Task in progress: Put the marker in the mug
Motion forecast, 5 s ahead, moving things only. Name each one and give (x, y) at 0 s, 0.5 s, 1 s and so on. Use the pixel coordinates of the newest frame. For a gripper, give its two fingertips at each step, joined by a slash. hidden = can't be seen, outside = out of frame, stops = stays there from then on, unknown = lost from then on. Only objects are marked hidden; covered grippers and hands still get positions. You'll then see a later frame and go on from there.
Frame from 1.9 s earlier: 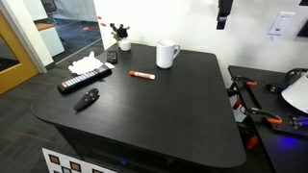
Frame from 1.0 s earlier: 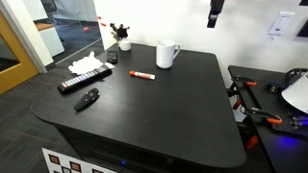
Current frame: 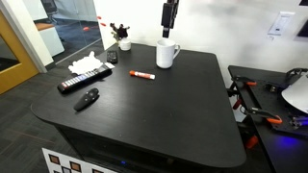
gripper: (170, 28)/(165, 37) (163, 40)/(161, 50) (156, 47)/(154, 57) (155, 54)/(150, 64) (155, 62)/(149, 73) (155, 66)/(150, 77) (152, 67)/(146, 78) (147, 66)/(140, 76) (145, 65)/(137, 76) (145, 68)/(137, 78) (142, 72)/(138, 78)

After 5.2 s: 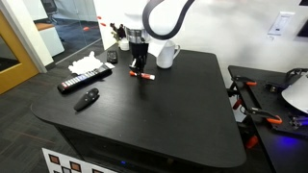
orange and white marker: (142, 75) (145, 73) (148, 57) (152, 34) (147, 32) (142, 29) (139, 21) (137, 15) hidden (160, 5) (163, 15)
gripper: (141, 74)/(139, 77) (143, 73)/(141, 75) (146, 57)/(144, 59) (150, 34)/(149, 36) (151, 38)/(149, 40) (140, 27)/(137, 30) (136, 18)/(133, 20) (138, 9)/(134, 11) outside outside (166, 9)/(162, 9)

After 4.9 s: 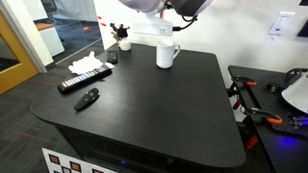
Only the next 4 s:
orange and white marker: (162, 13) (166, 20) (165, 25) (166, 35) (166, 45) (167, 54) stops
gripper: (165, 8)/(161, 8) (169, 12)/(165, 12) (168, 18)/(164, 18) (170, 23)/(166, 24) (168, 32)/(164, 32) (172, 32)/(158, 33) (172, 17)/(152, 19) outside outside

